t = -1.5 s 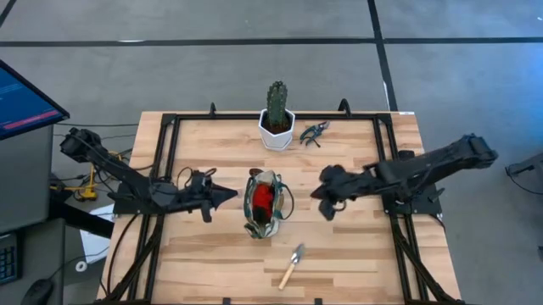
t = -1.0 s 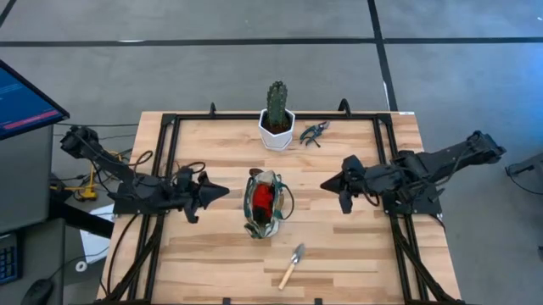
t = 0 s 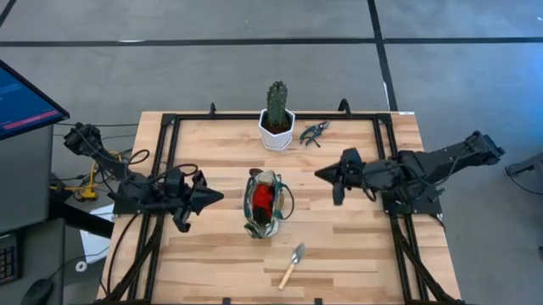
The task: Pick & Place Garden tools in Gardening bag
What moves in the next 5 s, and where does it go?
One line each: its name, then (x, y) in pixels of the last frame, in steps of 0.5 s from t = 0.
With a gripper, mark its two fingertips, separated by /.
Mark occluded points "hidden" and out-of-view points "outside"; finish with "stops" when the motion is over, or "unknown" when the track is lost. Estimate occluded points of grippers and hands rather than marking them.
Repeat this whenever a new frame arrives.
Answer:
teal pruning shears: (314, 134) (314, 134) (314, 134) (314, 134) (314, 134) (314, 134) (314, 134) (314, 134) (314, 134) (314, 141) (314, 150)
robot's left gripper: (223, 195)/(223, 195) (220, 192)/(220, 192) (219, 170)/(219, 170) (218, 157)/(218, 157) (219, 156)/(219, 156) (219, 156)/(219, 156) (218, 153)/(218, 153) stops
robot's right gripper: (315, 173)/(315, 173) (311, 155)/(311, 155) (307, 140)/(307, 140) (318, 127)/(318, 127) (318, 132)/(318, 132) (316, 126)/(316, 126) (309, 116)/(309, 116) (313, 120)/(313, 120) (315, 123)/(315, 123) (314, 124)/(314, 124) (318, 138)/(318, 138)

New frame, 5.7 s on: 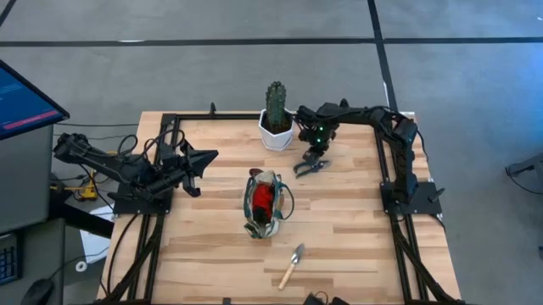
robot's right gripper: (315, 159)/(315, 159) (312, 144)/(312, 144) (321, 128)/(321, 128) (323, 134)/(323, 134) (325, 158)/(325, 158) (321, 168)/(321, 168) (320, 174)/(320, 174) (311, 174)/(311, 174) (309, 171)/(309, 171) (310, 177)/(309, 170) (310, 177)/(309, 170)

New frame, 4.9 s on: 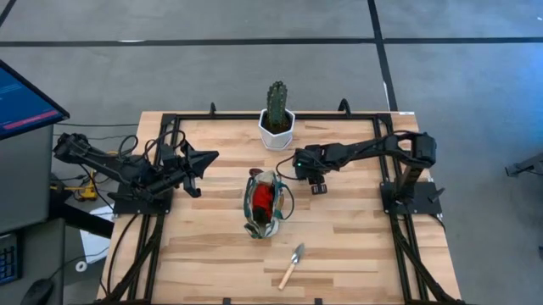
teal pruning shears: hidden (316, 171) (317, 164) (319, 136) (317, 126) (294, 140) (263, 167) (255, 194) (254, 205) (255, 209) (254, 218)
robot's right gripper: (310, 178)/(309, 170) (311, 175)/(310, 172) (306, 169)/(306, 168) (315, 140)/(316, 138) (320, 122)/(320, 121) (293, 143)/(293, 141) (259, 172)/(259, 171) (255, 194)/(255, 193) (256, 201)/(257, 200) (257, 205)/(259, 203) (254, 207)/(257, 202)

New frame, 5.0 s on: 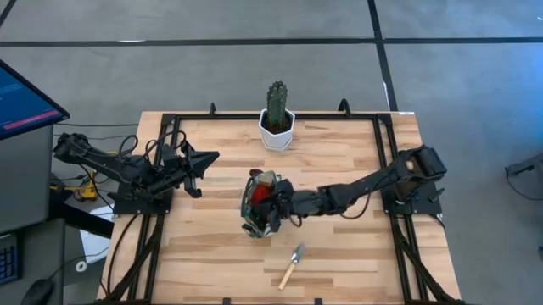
robot's left gripper: (219, 153)/(219, 153) (219, 153)/(219, 153) (219, 153)/(219, 153) (219, 153)/(219, 153) (223, 164)/(223, 164) (245, 196)/(245, 196) (265, 226)/(265, 226) (271, 251)/(271, 251) (272, 256)/(272, 256) (273, 241)/(273, 241) (270, 238)/(270, 238)
robot's right gripper: (254, 207)/(257, 202) (282, 182)/(283, 178) (307, 213)/(307, 212) (301, 225)/(301, 225) (301, 216)/(301, 216) (313, 211)/(313, 211) (322, 205)/(322, 205) (324, 204)/(324, 204) stops

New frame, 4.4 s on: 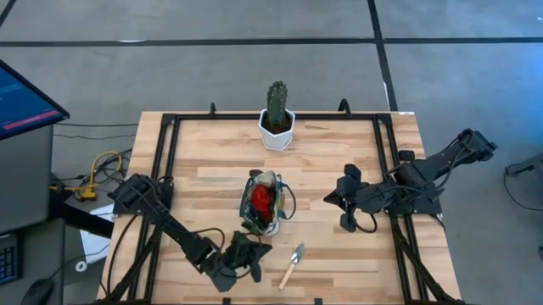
teal pruning shears: (255, 216) (251, 211) (248, 205) (249, 202) (249, 201) (249, 201) (249, 201) (252, 199) stops
green and beige gardening bag: (263, 203) (261, 200) (260, 198) (261, 194) (261, 192) (261, 192) (261, 192) (265, 196) (270, 199) stops
robot's left gripper: (272, 246)/(272, 246) (273, 238)/(273, 238) (260, 229)/(260, 229) (261, 228)/(261, 228) (251, 231)/(251, 231) (243, 217)/(243, 217) (242, 215)/(242, 215) (242, 215)/(242, 215) (246, 227)/(246, 227) (272, 248)/(272, 248) (275, 240)/(275, 240)
robot's right gripper: (324, 200)/(324, 200) (324, 200)/(324, 200) (324, 198)/(324, 198) (324, 198)/(324, 198) (296, 198)/(296, 198) (268, 182)/(268, 182) (274, 176)/(274, 176) (291, 191)/(291, 191) (289, 200)/(289, 200) (283, 190)/(283, 190) (284, 178)/(284, 178)

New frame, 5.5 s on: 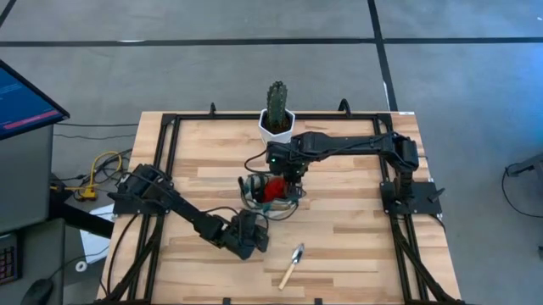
teal pruning shears: (256, 187) (259, 178) (260, 169) (259, 176) stops
green and beige gardening bag: (271, 191) (272, 184) (273, 180) (271, 186) stops
robot's left gripper: (266, 229)/(266, 229) (263, 216)/(263, 216) (254, 210)/(254, 210) (249, 220)/(249, 220) (249, 221)/(249, 221) (249, 224)/(249, 224) (245, 217)/(245, 217) (240, 212)/(240, 212) (241, 226)/(241, 226) (238, 241)/(238, 241) (239, 239)/(239, 239)
robot's right gripper: (288, 178)/(288, 178) (287, 178)/(287, 178) (287, 178)/(287, 178) (284, 198)/(284, 198) (281, 202)/(281, 202) (271, 189)/(271, 189) (282, 186)/(282, 186) (315, 204)/(315, 204) (311, 230)/(311, 230) (310, 263)/(310, 263) (304, 262)/(304, 262)

